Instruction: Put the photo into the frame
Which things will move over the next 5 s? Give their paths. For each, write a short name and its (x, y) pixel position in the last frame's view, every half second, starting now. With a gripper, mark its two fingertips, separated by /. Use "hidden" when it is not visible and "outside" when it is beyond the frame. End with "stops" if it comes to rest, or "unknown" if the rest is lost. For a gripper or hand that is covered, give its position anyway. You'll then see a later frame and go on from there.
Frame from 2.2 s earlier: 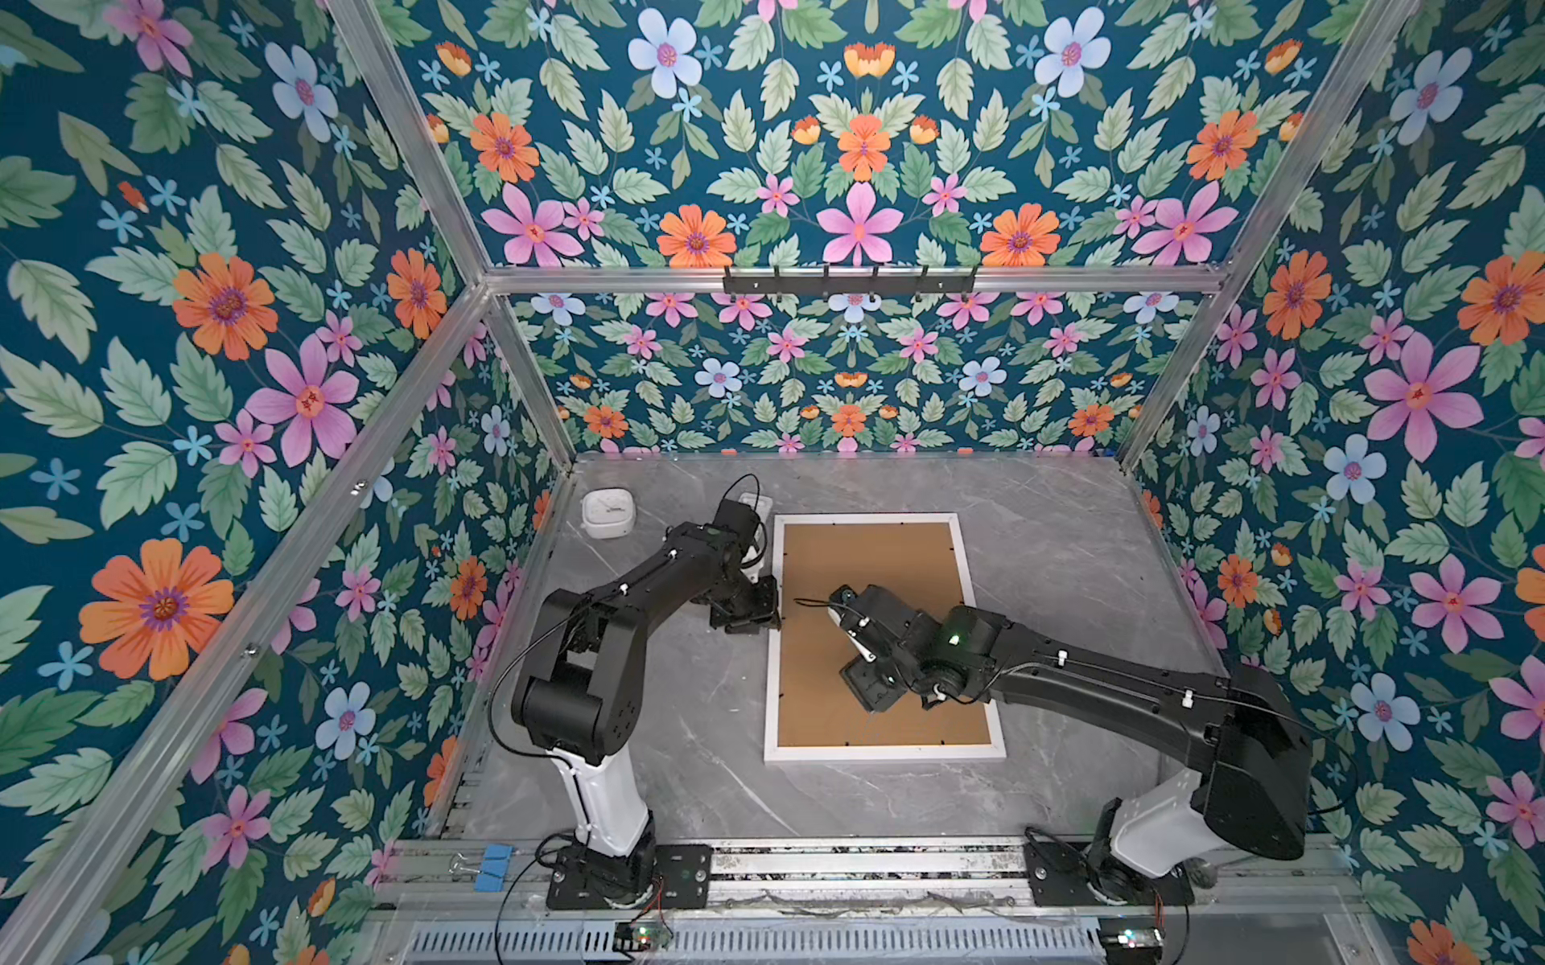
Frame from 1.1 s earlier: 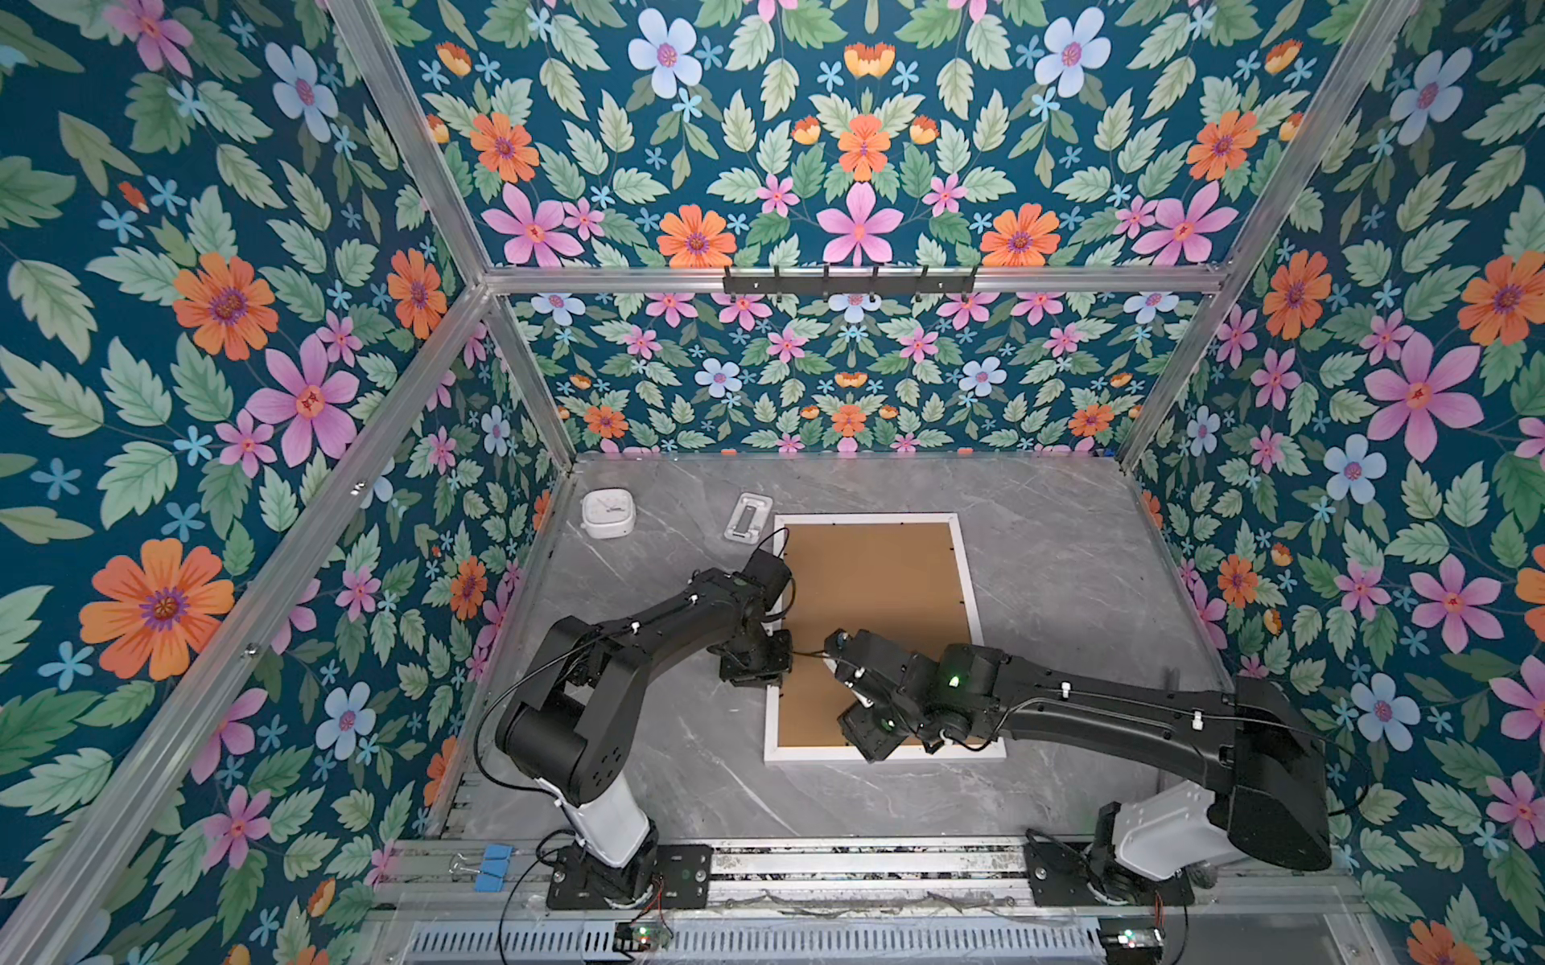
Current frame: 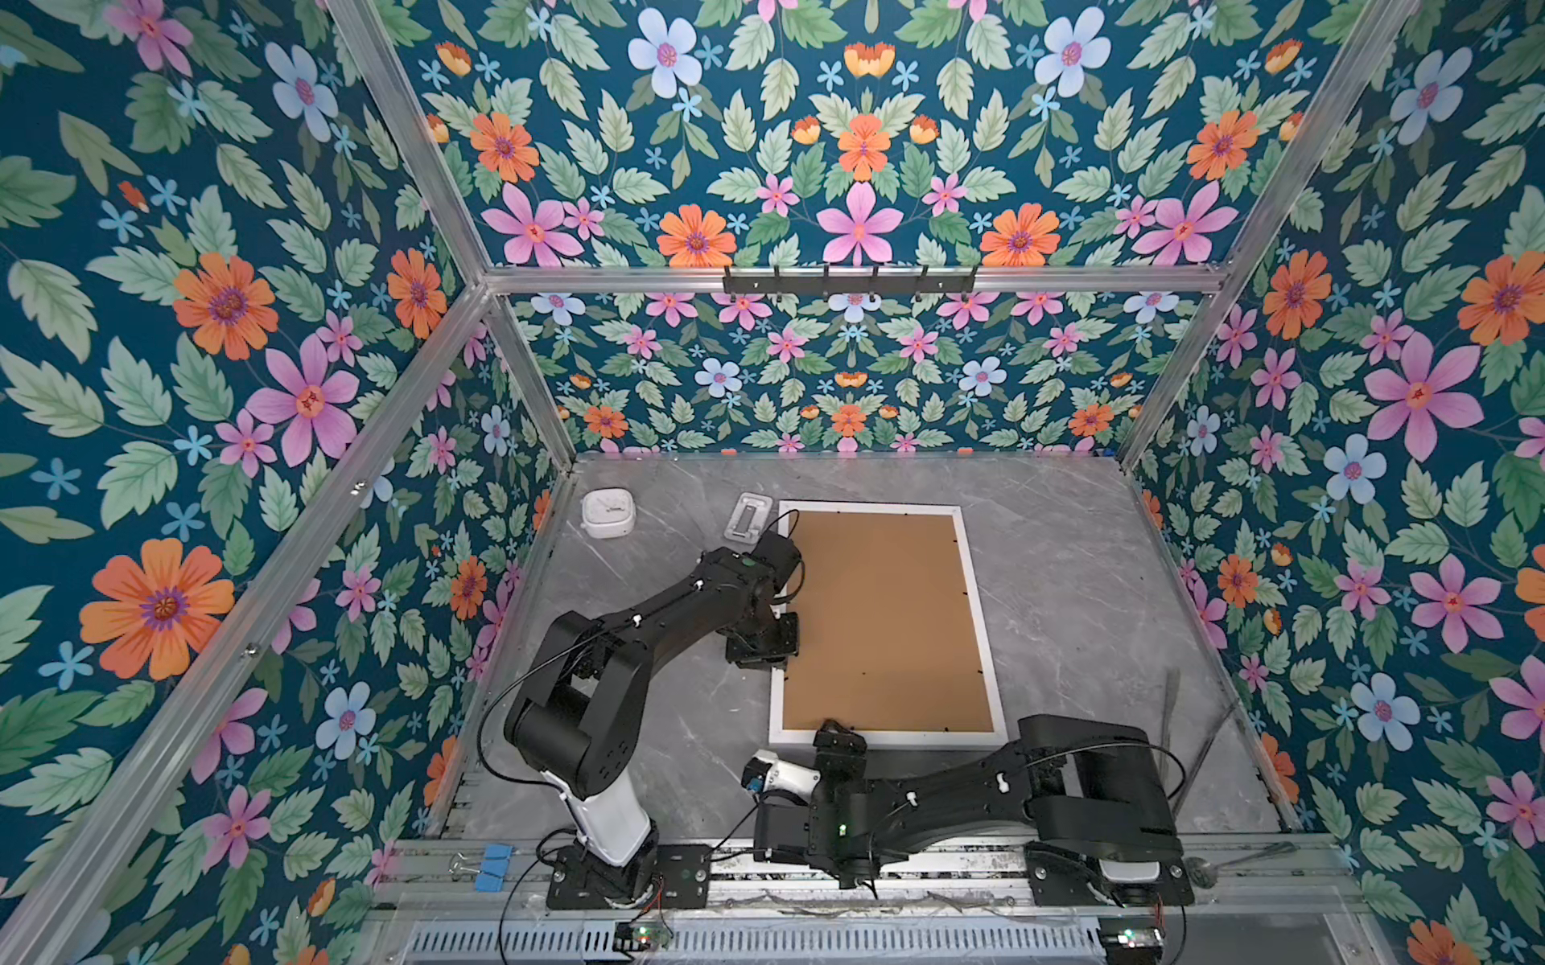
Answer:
white picture frame: (879, 618) (882, 616) (885, 614) (889, 597) (907, 560) (932, 540) (937, 549) (928, 553) (917, 567) (914, 588) (914, 594)
robot's left gripper: (774, 667)/(783, 666) (776, 668)/(785, 668) (771, 648)/(795, 645) (725, 610)/(759, 603) (708, 619)/(739, 608) (730, 594)/(759, 582) (737, 565)/(764, 553) (747, 547)/(773, 535) (747, 572)/(770, 558) (745, 600)/(769, 585) (751, 614)/(774, 598)
robot's right gripper: (822, 767)/(833, 721) (829, 736)/(836, 715) (846, 728)/(847, 717) (841, 698)/(847, 685) (871, 635)/(885, 620) (930, 610)/(949, 601) (969, 629)/(984, 621) (975, 617)/(988, 613) (978, 636)/(988, 642) (981, 679)/(987, 690) (978, 692)/(982, 706)

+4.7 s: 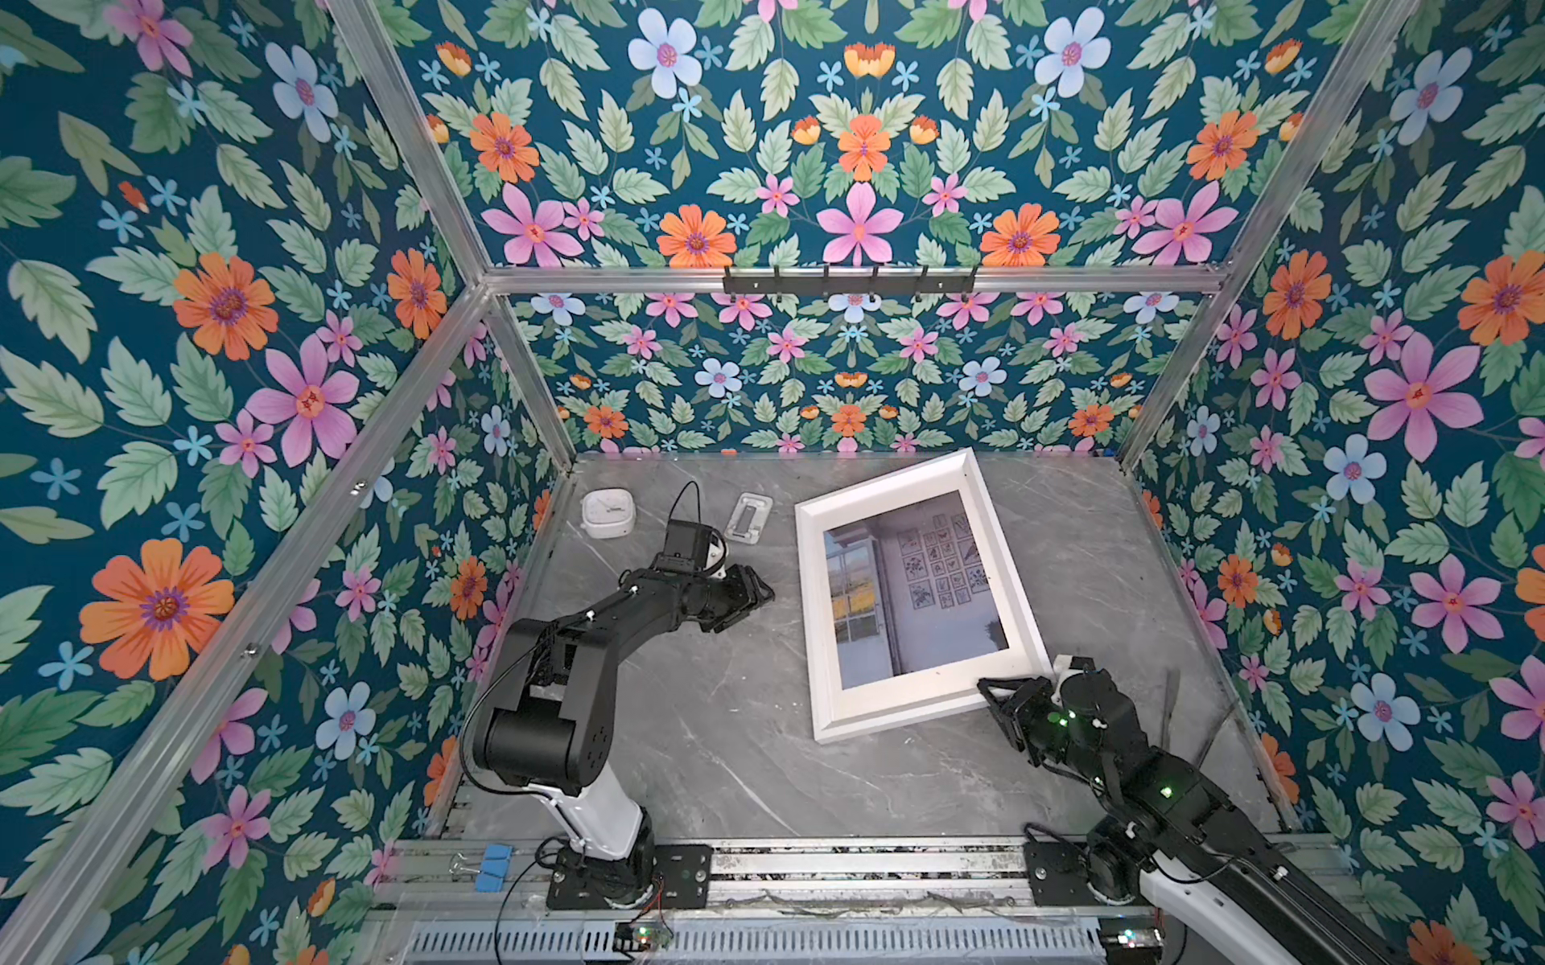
white picture frame: (915, 591) (912, 596) (902, 594) (898, 594) (896, 603) (896, 603) (895, 603) (886, 601) stops
robot's left gripper: (748, 609)/(771, 593) (755, 617)/(778, 601) (760, 622)/(783, 606) (767, 624)/(791, 608) (770, 623)/(794, 607) (772, 627)/(796, 611) (774, 642)/(800, 628) (774, 653)/(800, 638) (766, 634)/(795, 621) (696, 561)/(732, 560) (624, 598)/(676, 597)
robot's right gripper: (980, 686)/(985, 699) (977, 696)/(981, 711) (966, 691)/(969, 706) (963, 690)/(966, 705) (964, 692)/(971, 720) (963, 653)/(982, 695) (987, 634)/(1037, 669) (954, 636)/(1002, 663) (963, 612)/(1014, 637) (1020, 596)/(1080, 607) (1032, 615)/(1094, 623)

